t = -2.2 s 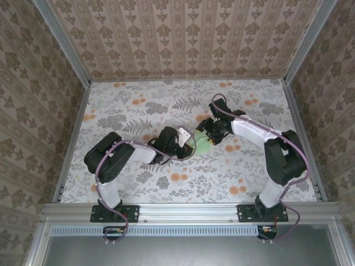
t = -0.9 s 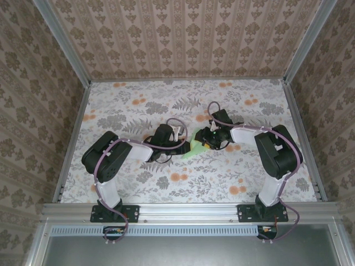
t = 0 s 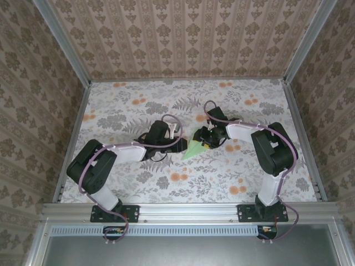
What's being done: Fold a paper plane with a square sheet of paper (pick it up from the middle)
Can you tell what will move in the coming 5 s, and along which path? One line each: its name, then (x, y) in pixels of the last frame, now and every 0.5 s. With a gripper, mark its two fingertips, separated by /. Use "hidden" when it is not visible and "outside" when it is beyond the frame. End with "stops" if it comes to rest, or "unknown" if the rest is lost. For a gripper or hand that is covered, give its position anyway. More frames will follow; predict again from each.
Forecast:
robot's left gripper: (186, 144)/(189, 144) (192, 148)/(194, 148) (192, 150)/(193, 149) (191, 150)/(192, 149) (191, 149)/(191, 149) (190, 149)/(191, 149) (190, 148)/(191, 148) (193, 146)/(194, 146) (192, 148)/(193, 148) stops

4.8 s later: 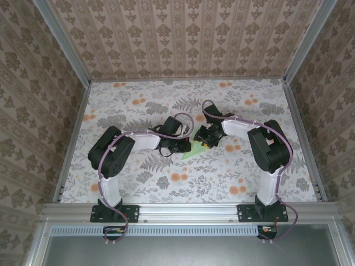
green folded paper: (197, 144) (197, 144) (197, 144) (197, 144) (197, 144) (193, 147) (190, 149) stops
robot's left gripper: (192, 149)/(192, 149) (192, 149)/(192, 149) (192, 150)/(192, 150) (191, 150)/(191, 150) (191, 150)/(191, 150) (188, 152)/(188, 152) (184, 155)/(184, 155) (184, 155)/(184, 155) (183, 155)/(183, 155) (183, 155)/(184, 155) (187, 152)/(188, 151)
robot's right gripper: (196, 143)/(202, 146) (196, 138)/(199, 140) (193, 144)/(194, 145) (195, 145)/(195, 146) (204, 138)/(205, 138) (190, 147)/(190, 147) (186, 148)/(187, 148) (207, 134)/(207, 134) (192, 137)/(193, 137) (189, 147)/(189, 147) (189, 147)/(190, 147)

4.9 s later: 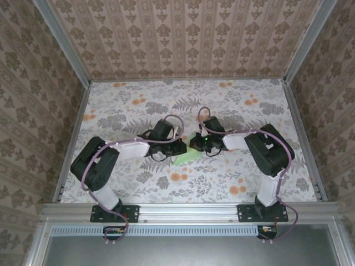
robot's left gripper: (187, 150)/(188, 150) (186, 154)/(186, 153) (183, 155)/(183, 155) (174, 159)/(175, 159) (173, 159)/(173, 159) (182, 153)/(182, 153) (180, 149)/(180, 149) (179, 150)/(179, 150) (170, 150)/(170, 150) (184, 148)/(184, 148) (185, 153)/(185, 153)
robot's right gripper: (189, 147)/(190, 147) (189, 147)/(190, 147) (189, 147)/(190, 147) (189, 147)/(189, 147) (189, 147)/(189, 147) (195, 144)/(195, 145) (195, 144)/(195, 145) (196, 144)/(196, 144) (197, 142)/(197, 143) (194, 143)/(194, 143) (193, 146)/(193, 146)

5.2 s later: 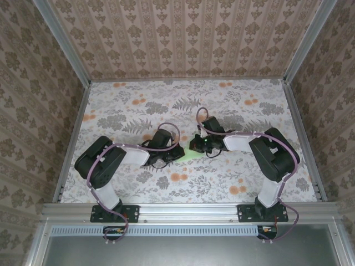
green folded paper: (192, 150) (193, 149) (195, 149) (195, 148) (193, 149) (192, 149) (192, 145) (190, 135) (187, 129) (183, 126) (182, 131)
robot's left gripper: (185, 153)/(185, 153) (185, 154)/(185, 154) (185, 154)/(187, 153) (179, 142)/(187, 139) (164, 140)/(177, 135) (159, 141)/(174, 136) (158, 143)/(173, 137) (168, 140)/(177, 133) (174, 136)/(180, 127) (178, 131)/(180, 127) (177, 133)/(177, 132)
robot's right gripper: (189, 149)/(189, 149) (192, 148)/(192, 148) (209, 135)/(212, 136) (206, 140)/(213, 145) (197, 143)/(202, 147) (191, 142)/(195, 145) (191, 143)/(192, 144) (188, 126)/(189, 126) (183, 118)/(184, 119) (182, 120)/(183, 121) (184, 122)/(187, 126)

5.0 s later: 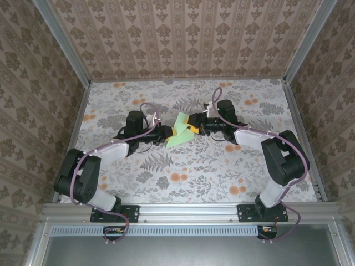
green folded paper: (182, 131) (152, 135) (152, 142) (157, 144) (157, 142) (159, 141) (169, 144) (173, 146) (174, 147) (173, 146) (171, 145)
robot's left gripper: (177, 133)/(177, 132) (153, 129)/(154, 129) (152, 138)/(155, 139) (160, 138)/(174, 138) (129, 144)/(145, 134) (128, 147)/(142, 137) (135, 144)/(149, 134) (150, 149)/(163, 140) (157, 152)/(167, 145) (161, 155)/(168, 148) (165, 153)/(168, 149)
robot's right gripper: (185, 122)/(188, 127) (203, 124)/(213, 129) (210, 130)/(221, 135) (207, 133)/(216, 138) (167, 144)/(174, 146) (160, 152)/(166, 153) (179, 156)/(184, 154) (178, 146)/(184, 145) (178, 150)/(182, 151) stops

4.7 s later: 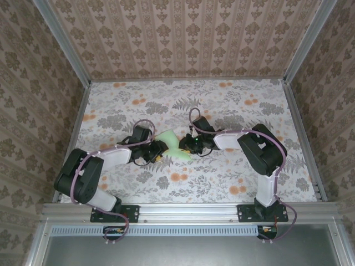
robot's left gripper: (163, 155)/(168, 149) (165, 153)/(169, 149) (168, 148)/(171, 145) (170, 147)/(170, 147) (171, 146)/(171, 146) (171, 146)/(171, 146) (171, 146)/(171, 145) (160, 142)/(163, 137) (153, 146)/(157, 138) (164, 146)/(168, 140) (169, 147)/(173, 143)
robot's right gripper: (179, 148)/(182, 150) (179, 148)/(182, 150) (179, 147)/(182, 150) (178, 146)/(186, 148) (176, 152)/(185, 144) (173, 158)/(180, 149) (173, 151)/(177, 146) (174, 149)/(175, 149) (175, 151)/(175, 150) (174, 146)/(174, 146) (174, 151)/(174, 150)

